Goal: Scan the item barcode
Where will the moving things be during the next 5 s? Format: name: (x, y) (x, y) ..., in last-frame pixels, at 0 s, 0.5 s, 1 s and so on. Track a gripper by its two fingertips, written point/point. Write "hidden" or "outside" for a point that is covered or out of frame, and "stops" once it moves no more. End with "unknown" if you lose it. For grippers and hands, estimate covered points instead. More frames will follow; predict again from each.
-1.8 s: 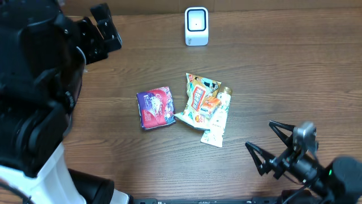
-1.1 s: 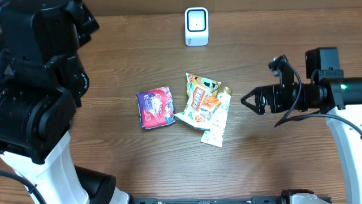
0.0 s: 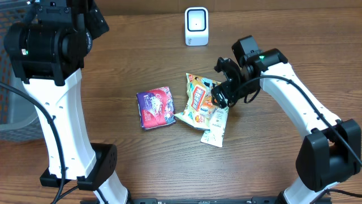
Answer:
small orange packet: (210, 106) (210, 106) hidden hidden hidden hidden hidden hidden (202, 88) (204, 86) (207, 83)
robot's left gripper: (50, 38)/(88, 18) (51, 38)/(88, 18) (51, 38)/(88, 18) (51, 38)/(88, 18) (51, 38)/(88, 18) (54, 39)/(91, 19) (59, 40)/(95, 21) (61, 40)/(97, 21) (72, 40)/(107, 21) (76, 40)/(111, 21) (77, 39)/(112, 21)
robot's right gripper: (213, 103)/(233, 90) (205, 107)/(224, 91) (198, 120)/(215, 101) (199, 115)/(212, 101) (199, 112)/(211, 101) (190, 102)/(204, 96) (179, 103)/(192, 106) (182, 97)/(194, 102) (193, 81)/(204, 95) (195, 81)/(205, 94) (200, 81)/(208, 91)

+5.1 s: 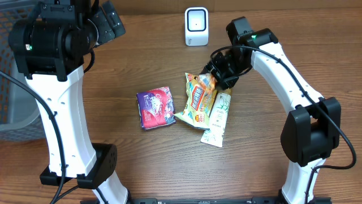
small orange packet: (207, 82) hidden (192, 8) (194, 7) (196, 15) (196, 15) (196, 10) (275, 37) (309, 58) (333, 76) (356, 94)
robot's right gripper: (200, 75)/(209, 85) (197, 31)/(209, 30) (185, 14)/(196, 9) (186, 9)/(196, 3) (189, 14)/(198, 9) (188, 16)/(198, 10) (192, 8)/(204, 1) (262, 16)/(273, 14) (349, 60)/outside (354, 74)/outside (326, 28)/(346, 43)

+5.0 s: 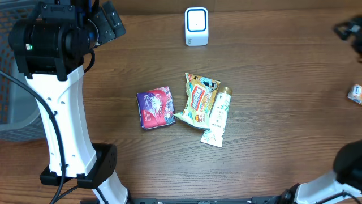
yellow snack bag: (199, 101) (199, 101) (199, 101) (199, 101) (198, 101) (196, 100) (196, 100) (193, 98) (192, 86) (193, 77) (192, 76)
white tube with gold cap: (217, 118) (217, 118) (217, 118) (217, 118) (217, 118) (214, 121) (213, 123) (210, 111) (205, 92) (197, 86) (183, 97)
robot's right gripper: (326, 28)/(346, 43) (228, 76)/(252, 83) (220, 85)/(244, 92) (213, 93)/(236, 97) (219, 95)/(232, 97) (213, 98)/(223, 101) (215, 100)/(224, 103) (215, 87)/(220, 90) (211, 73)/(210, 68) (201, 71)/(199, 62) (186, 84)/(183, 76)

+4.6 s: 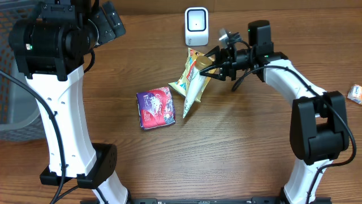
yellow snack bag: (193, 76) (192, 76) (192, 76) (197, 75) (210, 68) (214, 66) stops
white tube with gold cap: (195, 85) (183, 97) (182, 94) (180, 83) (189, 80) (191, 94) stops
pink and purple pack: (156, 108) (156, 108) (153, 107) (145, 103) stops
robot's right gripper: (199, 73)/(196, 64) (186, 84)/(184, 75) (186, 83)/(185, 75) (185, 75)/(184, 63) (198, 72)/(197, 51) (201, 72)/(195, 54) (196, 66)/(190, 52) (173, 31)/(171, 35) (161, 42)/(183, 41) (186, 87)/(204, 70) (198, 101)/(215, 84)

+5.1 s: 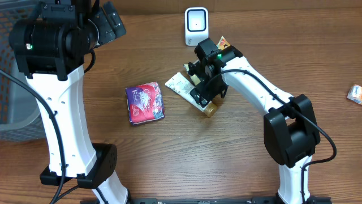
yellow snack bag: (214, 66) (214, 66) (214, 66) (214, 65) (216, 58) stops
white tube with gold cap: (191, 94) (191, 94) (191, 94) (191, 94) (191, 95) (191, 95) (191, 95) (191, 95) (191, 96) (192, 102) (208, 112)
robot's right gripper: (199, 104)/(217, 88) (193, 116)/(214, 105) (175, 124)/(196, 115) (183, 120)/(204, 110) (198, 106)/(220, 99) (170, 85)/(191, 94) (176, 76)/(186, 101) (190, 78)/(196, 102) (190, 83)/(197, 103) (190, 94)/(203, 105) (202, 115)/(227, 116)

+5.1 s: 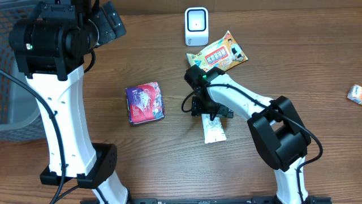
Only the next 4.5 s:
robot's right gripper: (202, 114)/(227, 115) (204, 96)/(231, 111) (209, 98)/(236, 113) (215, 109)/(245, 120) (284, 102)/(308, 131) (216, 99)/(245, 107) (201, 112)/(223, 109) (211, 115)/(230, 112) (208, 119)/(222, 117) (210, 124)/(217, 122)

